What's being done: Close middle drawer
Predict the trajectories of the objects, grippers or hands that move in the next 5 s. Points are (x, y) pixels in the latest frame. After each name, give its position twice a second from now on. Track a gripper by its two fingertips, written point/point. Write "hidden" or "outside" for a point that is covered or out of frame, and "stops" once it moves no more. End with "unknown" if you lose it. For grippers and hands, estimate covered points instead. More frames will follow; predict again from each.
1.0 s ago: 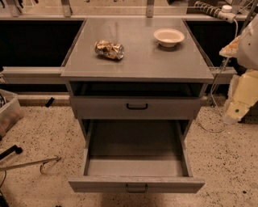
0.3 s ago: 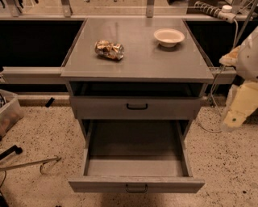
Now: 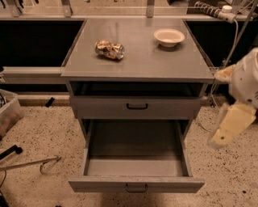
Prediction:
gray drawer with black handle: (136, 156) (136, 156) (136, 156) (136, 156) (136, 156) (136, 156) (136, 156) (136, 156) (136, 156) (136, 149) (136, 144)
robot gripper: (214, 76)/(212, 146) (194, 108)/(184, 177) (164, 138)/(149, 205) (157, 154)/(144, 205) (160, 167)/(149, 205) (163, 175)/(152, 205) (158, 182)/(148, 205) (151, 183)/(142, 205) (151, 183)/(141, 205) (148, 177)/(139, 205) (147, 171)/(138, 205)

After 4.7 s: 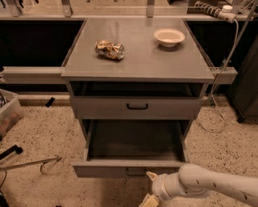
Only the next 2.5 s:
gray drawer with black handle: (136, 145) (136, 144) (136, 135) (136, 126) stops
robot gripper: (147, 173)/(138, 205) (147, 170)/(138, 205) (146, 160)/(138, 192) (144, 150)/(137, 177) (144, 148)/(137, 174) (144, 139)/(137, 161)

